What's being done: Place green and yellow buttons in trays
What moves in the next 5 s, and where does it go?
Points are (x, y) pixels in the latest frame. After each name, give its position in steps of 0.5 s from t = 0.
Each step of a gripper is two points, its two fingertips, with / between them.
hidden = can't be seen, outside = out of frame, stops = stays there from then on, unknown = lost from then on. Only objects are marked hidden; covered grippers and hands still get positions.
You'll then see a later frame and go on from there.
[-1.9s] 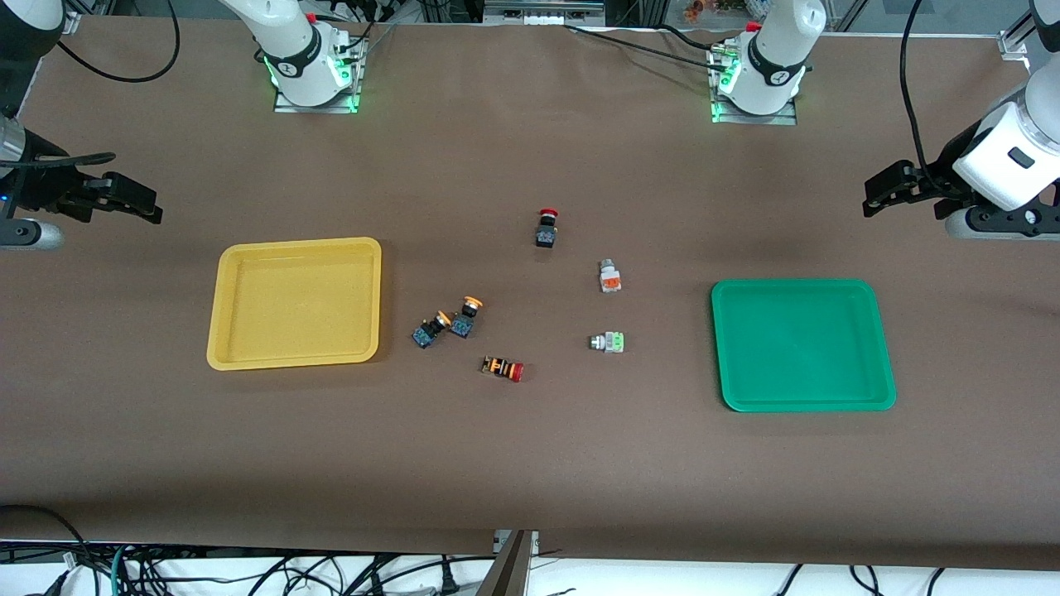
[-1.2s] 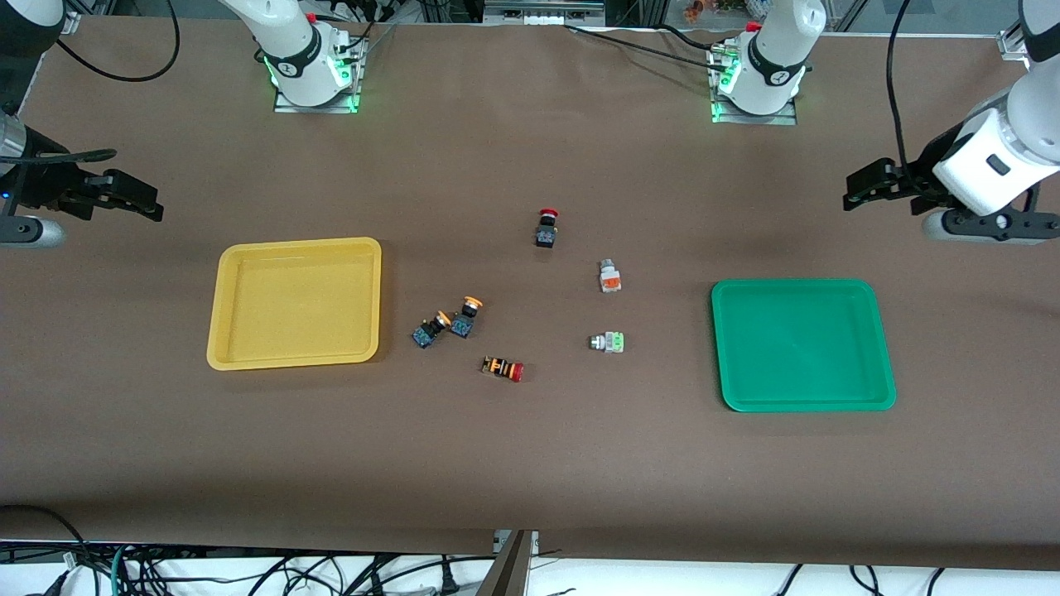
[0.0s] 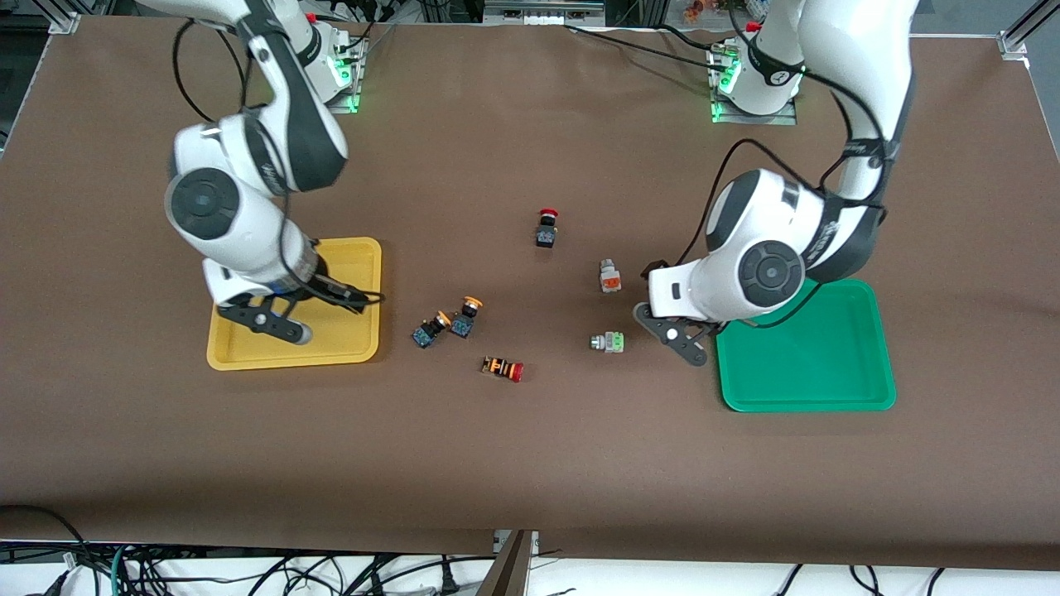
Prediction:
yellow-capped button: (467, 316) (467, 316) (467, 316) (467, 316) (464, 317) (352, 329) (311, 313) (298, 311) hidden (296, 311) (296, 311)
white and green button: (608, 343) (608, 343) (608, 343) (608, 343) (608, 343) hidden hidden (767, 336) hidden (768, 331) (768, 331)
robot's left gripper: (653, 285)/(691, 318) (614, 315)/(640, 354) (589, 313)/(611, 351) (594, 320)/(616, 358) (598, 332)/(609, 352) (647, 333)/(660, 348) (763, 324)/(781, 336) (761, 328)/(777, 340) (743, 313)/(783, 337) (659, 296)/(704, 298) (601, 289)/(642, 283)
robot's right gripper: (306, 290)/(354, 308) (401, 312)/(435, 340) (413, 320)/(442, 349) (416, 326)/(444, 354) (425, 337)/(437, 349) (347, 338)/(364, 348) (301, 324)/(319, 331) (268, 304)/(300, 315) (327, 305)/(360, 330) (389, 307)/(416, 337) (417, 313)/(441, 340)

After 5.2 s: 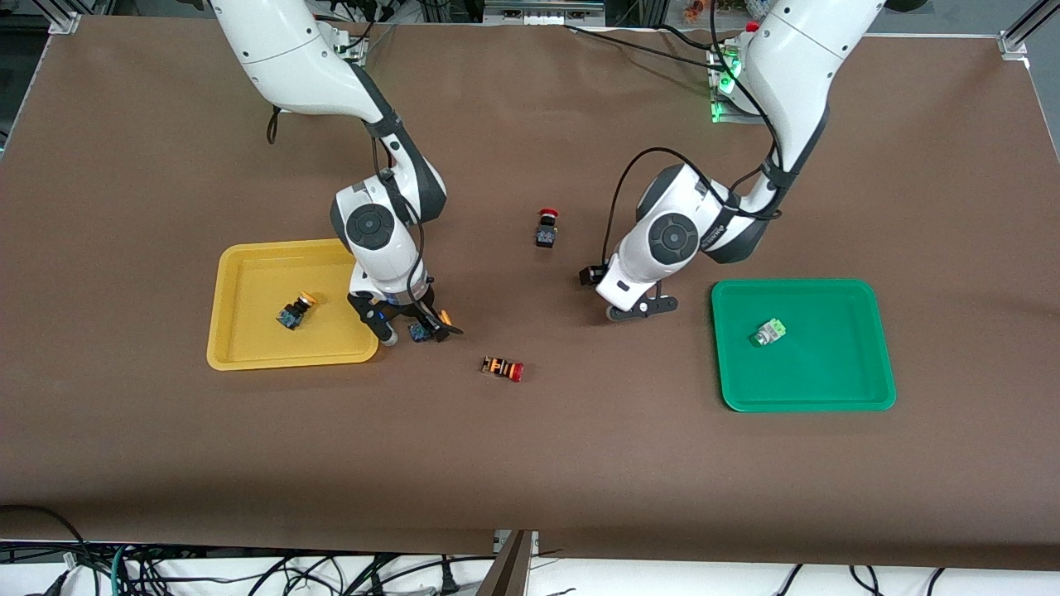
yellow-capped button: (431, 326) (409, 327) (356, 331) (336, 325) (342, 312) stops
robot's left gripper: (589, 280)/(630, 273) (590, 278)/(620, 273) (610, 277)/(628, 273) (715, 289)/(736, 289) (816, 312)/(837, 317) (797, 324)/(831, 333) (838, 300)/(895, 310) (926, 258)/(1002, 263) (918, 229)/(984, 227) (915, 224)/(982, 222) (908, 231)/(974, 229)
robot's right gripper: (421, 315)/(440, 338) (422, 324)/(434, 337) (335, 329)/(354, 338) (333, 319)/(351, 327) (303, 306)/(343, 324) (213, 263)/(264, 277) (134, 250)/(193, 257) (49, 216)/(118, 219) (67, 214)/(134, 215) (69, 224)/(136, 225) (78, 230)/(144, 231)

